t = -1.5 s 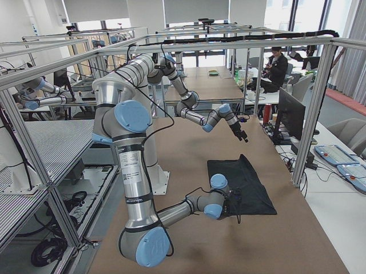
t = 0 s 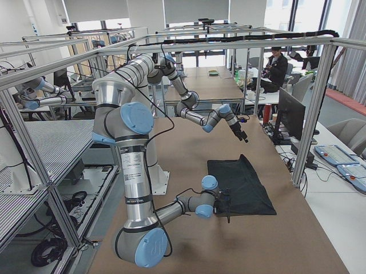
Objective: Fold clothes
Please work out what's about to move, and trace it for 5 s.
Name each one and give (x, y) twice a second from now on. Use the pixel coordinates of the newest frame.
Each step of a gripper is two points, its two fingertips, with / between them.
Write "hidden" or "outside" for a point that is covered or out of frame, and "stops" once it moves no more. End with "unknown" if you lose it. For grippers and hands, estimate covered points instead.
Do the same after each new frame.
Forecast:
black garment: (239, 189) (230, 187) (221, 188) (212, 189) (209, 189) (209, 189) (209, 189) (209, 189) (209, 189) (209, 189) (215, 188)
left gripper: (219, 215)/(221, 214) (206, 198)/(207, 197) (199, 197)/(202, 194) (193, 196)/(198, 192) (198, 197)/(202, 192) (207, 199)/(211, 194) (216, 201)/(221, 196) (218, 201)/(223, 197) stops
right gripper: (241, 141)/(248, 142) (241, 141)/(248, 142) (240, 141)/(247, 142) (240, 142)/(246, 143) (234, 146)/(239, 146) (226, 152)/(230, 152) (217, 158)/(220, 157) (216, 159)/(219, 158) (217, 159)/(219, 158) (217, 159)/(219, 159) (228, 160)/(230, 160)

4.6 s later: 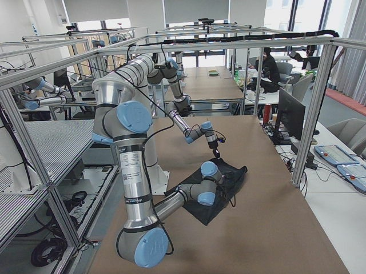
black garment: (209, 189) (216, 188) (223, 187) (230, 186) stops
left gripper: (221, 202)/(225, 197) (221, 202)/(225, 197) (221, 202)/(225, 197) (221, 202)/(225, 197) (235, 193)/(239, 190) (247, 186)/(250, 185) (253, 185)/(256, 184) (253, 187)/(256, 186) (255, 190)/(257, 189) (259, 194)/(261, 193) (261, 197)/(263, 196)
right gripper: (217, 159)/(219, 159) (231, 161)/(233, 160) (244, 162)/(246, 161) (258, 164)/(260, 163) (262, 156)/(264, 154) (262, 151)/(264, 150) (259, 150)/(261, 149) (259, 151)/(261, 150) stops

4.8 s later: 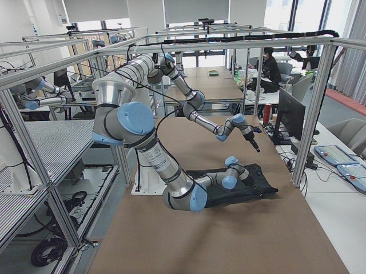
left gripper: (261, 196)/(262, 195) (262, 198)/(264, 197) (263, 200)/(266, 199) (257, 200)/(259, 198) (249, 199)/(252, 198) (245, 201)/(247, 200) (242, 203)/(244, 202) (245, 206)/(247, 205) (244, 200)/(247, 199) (243, 193)/(246, 191) (235, 191)/(238, 189)

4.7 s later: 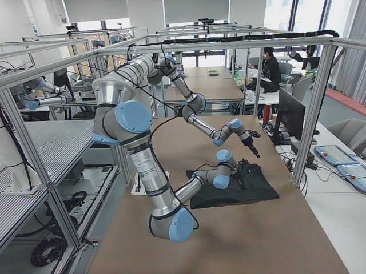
left gripper: (242, 190)/(245, 188) (229, 192)/(233, 190) (219, 195)/(223, 192) (218, 196)/(222, 194) (216, 198)/(220, 195) (208, 201)/(212, 198) (199, 205)/(203, 203) (192, 209)/(195, 206) stops

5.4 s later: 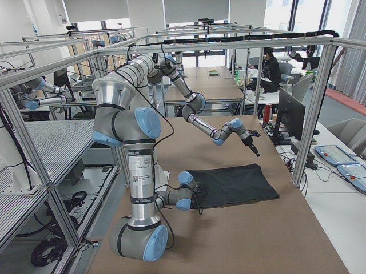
left gripper: (193, 208)/(194, 207) (193, 203)/(195, 202) (194, 198)/(196, 197) (195, 194)/(197, 193) (196, 193)/(198, 192) (197, 192)/(199, 191) (198, 191)/(200, 190) (199, 191)/(201, 190) (201, 190)/(202, 189) (201, 190)/(202, 188) (195, 186)/(197, 185)
right gripper: (257, 157)/(260, 156) (257, 156)/(259, 155) (256, 154)/(259, 154) (256, 153)/(259, 153) (235, 155)/(240, 154) (214, 158)/(219, 156) (197, 160)/(203, 159) (192, 164)/(197, 162) (187, 167)/(191, 165) (188, 167)/(190, 165) (188, 162)/(189, 160)

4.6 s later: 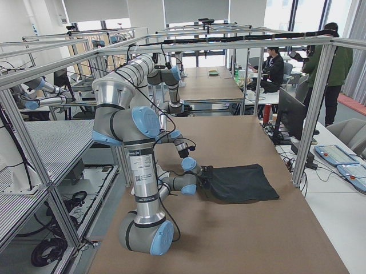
black garment: (235, 184) (230, 183) (226, 183) (222, 185) (220, 187) (225, 187) (230, 189) (236, 191) (240, 194) (243, 197) (244, 197)
left gripper: (201, 190)/(202, 188) (194, 185)/(196, 184) (189, 182)/(190, 181) (187, 181)/(189, 180) (189, 180)/(191, 179) (205, 181)/(207, 180) (220, 185)/(221, 184) (226, 189)/(228, 188) (232, 193)/(234, 192) (236, 196)/(238, 195) (240, 195)/(244, 193)
right gripper: (188, 167)/(190, 166) (187, 160)/(189, 159) (187, 156)/(189, 155) (187, 155)/(189, 154) (190, 154)/(191, 153) (201, 153)/(203, 151) (212, 157)/(214, 156) (218, 160)/(220, 159) (224, 163)/(225, 162) (227, 165)/(229, 164) (230, 162)/(235, 161)

